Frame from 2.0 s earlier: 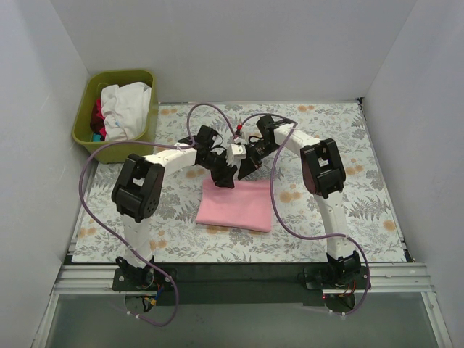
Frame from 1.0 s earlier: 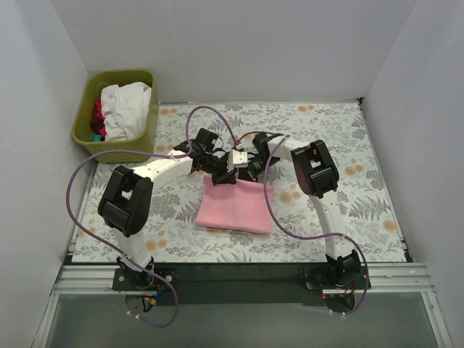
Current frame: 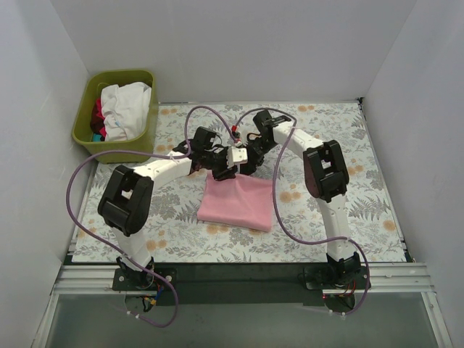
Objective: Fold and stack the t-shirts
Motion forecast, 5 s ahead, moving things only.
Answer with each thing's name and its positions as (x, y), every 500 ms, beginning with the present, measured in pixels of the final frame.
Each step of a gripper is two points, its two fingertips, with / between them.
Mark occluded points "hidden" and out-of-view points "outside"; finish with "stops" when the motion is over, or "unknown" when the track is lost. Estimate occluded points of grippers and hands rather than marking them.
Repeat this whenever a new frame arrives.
folded pink t-shirt: (236, 202) (236, 202) (236, 201) (236, 201) (236, 200) (236, 199) (240, 193) (241, 183) (241, 181) (242, 175) (241, 174)
robot's left gripper: (235, 168)/(236, 177) (216, 151)/(219, 160) (211, 170)/(214, 178) (213, 172)/(213, 173) (212, 170)/(213, 171) (212, 170)/(213, 171) (212, 168)/(212, 169) (209, 159)/(212, 163) (219, 156)/(231, 157) (224, 164)/(232, 156) (232, 165)/(236, 162)
robot's right gripper: (240, 178)/(245, 173) (262, 167)/(268, 159) (266, 181)/(269, 174) (272, 179)/(272, 179) (271, 181)/(274, 173) (270, 185)/(270, 185) (273, 175)/(273, 175) (270, 167)/(273, 162) (254, 151)/(263, 145) (248, 160)/(256, 162) (245, 161)/(251, 164)

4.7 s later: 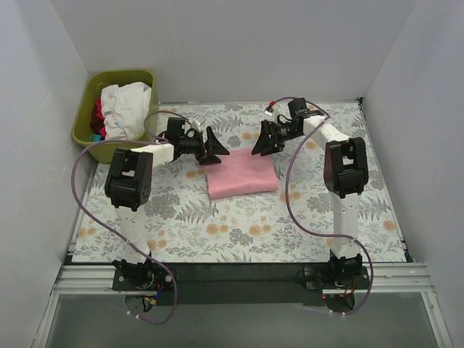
folded pink t-shirt: (242, 173) (241, 174) (239, 174) (242, 175) (246, 175) (245, 178) (247, 176) (305, 148) (319, 141) (328, 137) (328, 137)
robot's left gripper: (222, 161)/(230, 153) (235, 188)/(238, 184) (219, 201)/(223, 197) (241, 196)/(245, 194) (226, 204)/(233, 198) (204, 164)/(217, 162) (191, 155)/(207, 153) (185, 155)/(202, 154) (185, 157)/(202, 156) (184, 158)/(201, 156) (178, 150)/(197, 149)
robot's right gripper: (251, 153)/(260, 154) (241, 182)/(243, 183) (253, 195)/(255, 196) (251, 175)/(253, 176) (258, 187)/(261, 189) (251, 162)/(265, 155) (233, 188)/(249, 175) (289, 158)/(306, 149) (314, 148)/(330, 137) (321, 123)/(341, 113) (313, 158)/(333, 154)

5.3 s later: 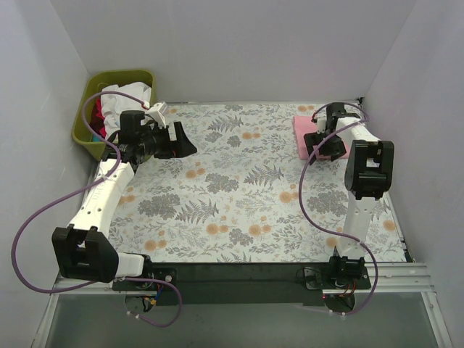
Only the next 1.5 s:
folded pink t-shirt: (328, 137) (327, 128) (326, 117) (326, 117)
robot's right gripper: (312, 164)/(332, 160) (315, 149)/(335, 147) (313, 138)/(332, 136) (317, 131)/(338, 125)

